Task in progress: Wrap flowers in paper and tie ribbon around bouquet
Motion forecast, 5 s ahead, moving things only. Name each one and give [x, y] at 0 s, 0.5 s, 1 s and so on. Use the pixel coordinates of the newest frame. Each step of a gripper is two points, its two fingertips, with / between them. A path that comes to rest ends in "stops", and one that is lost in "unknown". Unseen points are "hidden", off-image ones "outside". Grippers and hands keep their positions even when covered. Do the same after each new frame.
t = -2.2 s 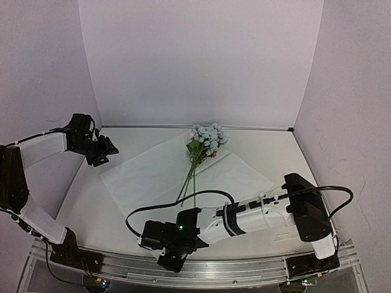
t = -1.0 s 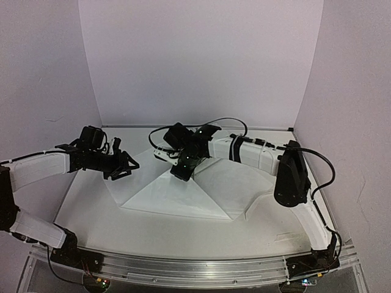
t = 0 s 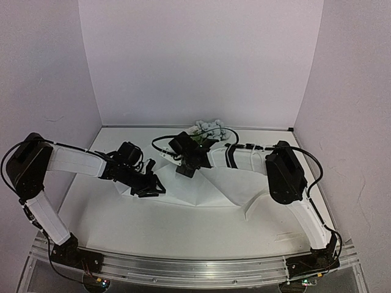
white wrapping paper: [189, 174] [191, 172] [192, 171] [191, 171] [191, 173] [189, 176] [190, 180] [191, 185] stops
left gripper: [159, 195]/[166, 192] [162, 195]/[168, 192] [163, 195]/[169, 192] [163, 196]/[168, 192] [162, 199]/[168, 196] [162, 208]/[168, 204] [165, 208]/[172, 205] [169, 209]/[175, 207] [169, 207]/[177, 205] [169, 204]/[178, 202] [174, 208]/[182, 207]
right gripper: [181, 172]/[188, 175] [183, 168]/[188, 171] [194, 175]/[202, 176] [208, 189]/[219, 188] [207, 197]/[217, 196] [215, 207]/[218, 206] [224, 207]/[228, 207] [232, 206]/[237, 207] [233, 204]/[239, 204] [231, 200]/[239, 200] [231, 199]/[240, 199]

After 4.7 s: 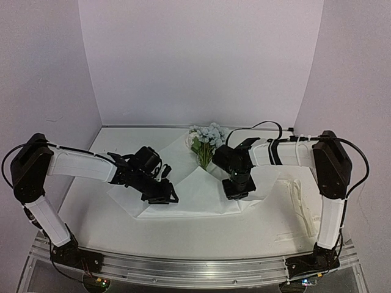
left gripper: [169, 203]/[178, 201] [177, 211]/[185, 210] [177, 216]/[183, 215] [176, 215]/[182, 214] [174, 213]/[180, 212] [173, 212]/[178, 210] stops
right gripper: [230, 199]/[239, 198] [231, 199]/[241, 199] [234, 201]/[245, 199] [248, 198]/[261, 197] [230, 201]/[239, 202] [207, 207]/[213, 209] [218, 210]/[223, 212] [237, 212]/[242, 215] [246, 209]/[249, 212] [245, 207]/[249, 211] [243, 204]/[246, 208]

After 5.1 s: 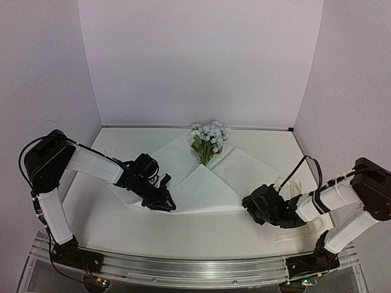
blue flower bouquet: [209, 150] [209, 150] [209, 152] [210, 154] [213, 155] [216, 156] [221, 158] [222, 159] stops
white wrapping paper: [193, 179] [193, 179] [194, 182] [195, 184] [194, 184] [193, 184] [199, 187] [198, 188] [196, 188] [193, 188] [198, 191]
left gripper: [170, 211]/[175, 209] [170, 211]/[175, 209] [187, 210]/[193, 208] [206, 208]/[213, 208] [219, 215]/[224, 214] [226, 220]/[230, 219] [224, 222]/[229, 222] [227, 218]/[232, 217] [231, 211]/[236, 211] [236, 205]/[241, 204] [224, 193]/[229, 192]
right gripper: [242, 203]/[245, 208] [244, 207]/[246, 211] [247, 212]/[249, 215] [250, 217]/[253, 219] [248, 213]/[251, 216] [245, 207]/[248, 212] [259, 217]/[261, 222] [260, 216]/[261, 222] [255, 212]/[257, 218] [250, 207]/[253, 213] [260, 208]/[262, 214]

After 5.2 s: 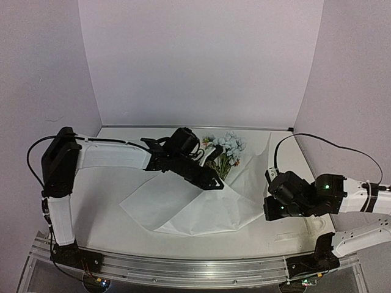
white wrapping paper: [201, 193] [202, 193] [200, 193] [196, 191] [191, 190] stops
left gripper: [219, 189]/[224, 187] [178, 225]/[181, 222] [178, 220]/[180, 218] [179, 213]/[182, 210] [179, 210]/[182, 207] [180, 204]/[183, 202] [182, 191]/[189, 187] [187, 184]/[196, 179] [189, 185]/[196, 181] [191, 184]/[195, 181] [194, 178]/[196, 175]
right gripper: [264, 209]/[266, 215] [262, 211]/[265, 217] [260, 210]/[262, 216] [243, 206]/[247, 213] [218, 206]/[222, 212] [207, 210]/[210, 214] [203, 211]/[206, 214] [201, 210]/[206, 213] [198, 208]/[206, 212] [194, 203]/[203, 208] [206, 200]/[215, 206]

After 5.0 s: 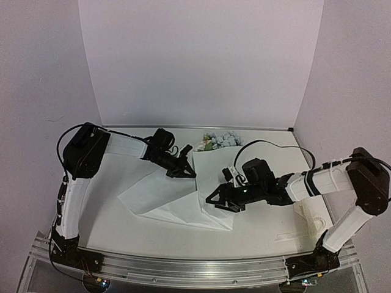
blue flower bouquet: [220, 162] [220, 162] [219, 162] [220, 162] [220, 162] [217, 161] [210, 160] [206, 159] [210, 160] [211, 160] [213, 159]
white wrapping paper: [191, 188] [191, 188] [189, 187] [190, 187] [190, 187] [187, 187] [182, 188] [179, 188] [179, 186] [181, 184] [183, 182]
left gripper: [194, 178]/[196, 175] [193, 176]/[195, 174] [196, 165]/[202, 162] [212, 201]/[216, 199] [207, 214]/[211, 212] [203, 219]/[206, 217] [203, 219]/[206, 217] [199, 219]/[202, 216] [188, 217]/[191, 215] stops
right gripper: [206, 200]/[215, 206] [216, 219]/[221, 222] [211, 219]/[216, 222] [213, 218]/[218, 221] [214, 219]/[220, 222] [216, 219]/[222, 222] [218, 212]/[224, 217] [215, 210]/[221, 217] [203, 218]/[211, 225] [204, 216]/[212, 224] [205, 213]/[212, 222]

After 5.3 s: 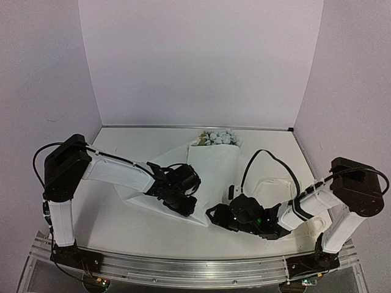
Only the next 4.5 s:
right gripper: [206, 212]/[212, 221] [205, 207]/[212, 215] [204, 202]/[211, 210] [203, 198]/[211, 204] [195, 198]/[203, 206] [189, 195]/[198, 204] [194, 198]/[202, 205] [200, 199]/[207, 206] [205, 196]/[212, 202] [213, 183]/[220, 190]

